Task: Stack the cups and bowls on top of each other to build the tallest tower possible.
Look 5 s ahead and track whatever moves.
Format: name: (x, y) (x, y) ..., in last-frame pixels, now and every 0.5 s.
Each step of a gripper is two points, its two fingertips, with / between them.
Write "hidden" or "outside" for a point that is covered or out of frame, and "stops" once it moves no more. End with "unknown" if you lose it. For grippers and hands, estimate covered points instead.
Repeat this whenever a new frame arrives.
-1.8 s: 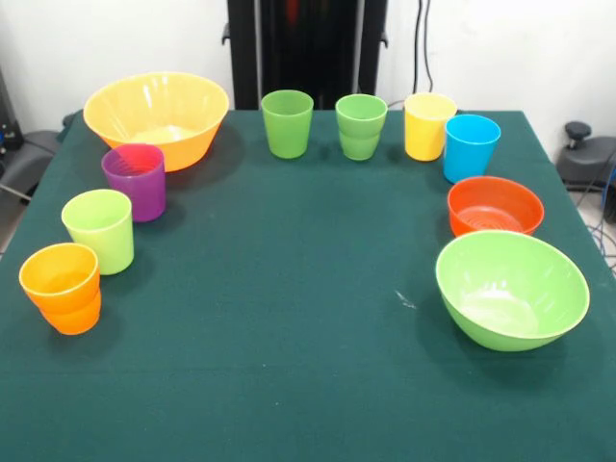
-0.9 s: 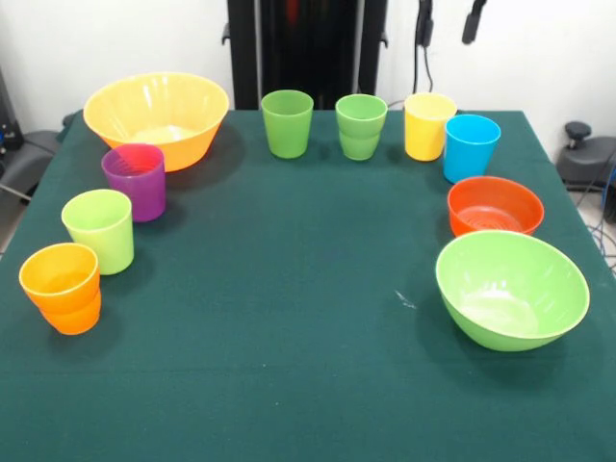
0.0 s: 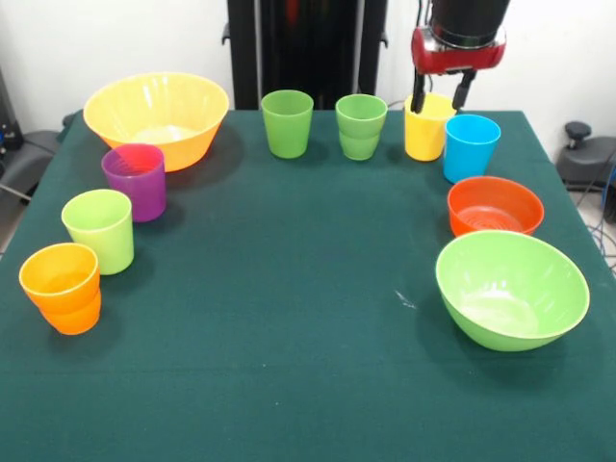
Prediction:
gripper: (456, 109)/(426, 111) (456, 97)/(424, 99) (456, 78)/(422, 80) (443, 76)/(408, 76) (397, 82)/(363, 78) (366, 89)/(333, 82) (346, 93)/(314, 85) (316, 92)/(284, 82) (284, 84)/(252, 73) (263, 75)/(231, 65) (257, 80)/(225, 69)

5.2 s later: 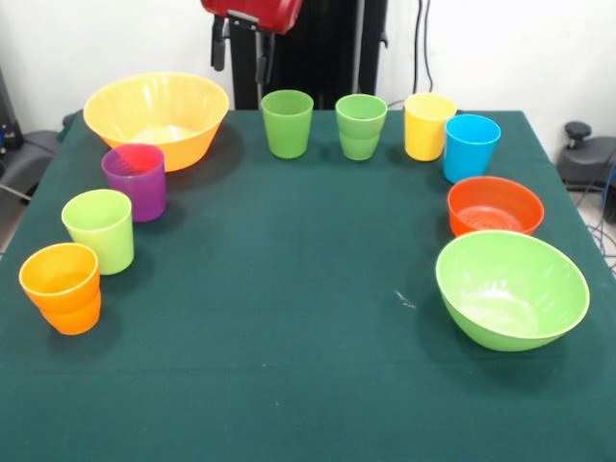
gripper: (259, 82)/(227, 72) (256, 84)/(223, 74) (251, 95)/(220, 85) (253, 107)/(222, 99) (258, 113)/(228, 105) (246, 113)/(215, 105) (238, 111)/(207, 103) (238, 114)/(207, 105) (240, 124)/(210, 117) (238, 129)/(209, 123) (233, 131)/(204, 124)

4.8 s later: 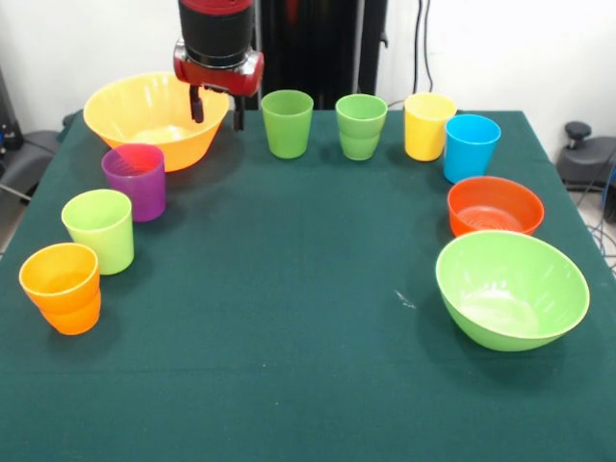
gripper: (236, 130)/(207, 123) (228, 134)/(198, 127) (215, 139)/(184, 132) (210, 152)/(179, 145) (214, 163)/(184, 157) (214, 163)/(183, 157) (202, 158)/(170, 150) (176, 130)/(143, 121) (170, 109)/(135, 99) (194, 108)/(161, 99) (206, 102)/(173, 96)

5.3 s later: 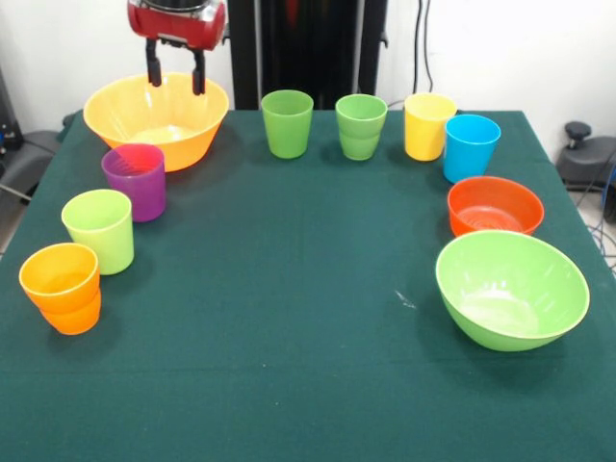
large orange bowl: (156, 120) (156, 120) (156, 120) (156, 120) (156, 120) (155, 120) (155, 120) (160, 120) (167, 119) stops
gripper: (197, 94)/(166, 87) (193, 88)/(162, 81) (207, 90)/(176, 85) (213, 94)/(182, 90) (224, 113)/(195, 111) (229, 121)/(202, 120) (233, 120)/(206, 119) (242, 123)/(215, 123) stops

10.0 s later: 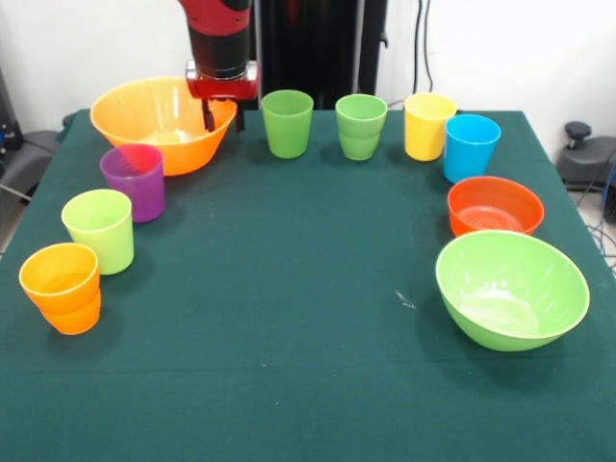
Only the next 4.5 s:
large orange bowl: (164, 124) (156, 121) (154, 120) (153, 120) (151, 119) (145, 119) (138, 119) (136, 125) (134, 121) (132, 105)
purple cup: (134, 183) (133, 182) (133, 182) (133, 182) (133, 182) (133, 182) (134, 183) (167, 205) (180, 232) (172, 237)
gripper: (239, 131)/(220, 131) (228, 132)/(218, 132) (227, 133)/(218, 133) (225, 133)/(216, 133) (224, 132)/(216, 132) (213, 128)/(209, 128) (204, 120)/(204, 120) (206, 116)/(206, 116) (206, 113)/(206, 113) (205, 94)/(205, 94)

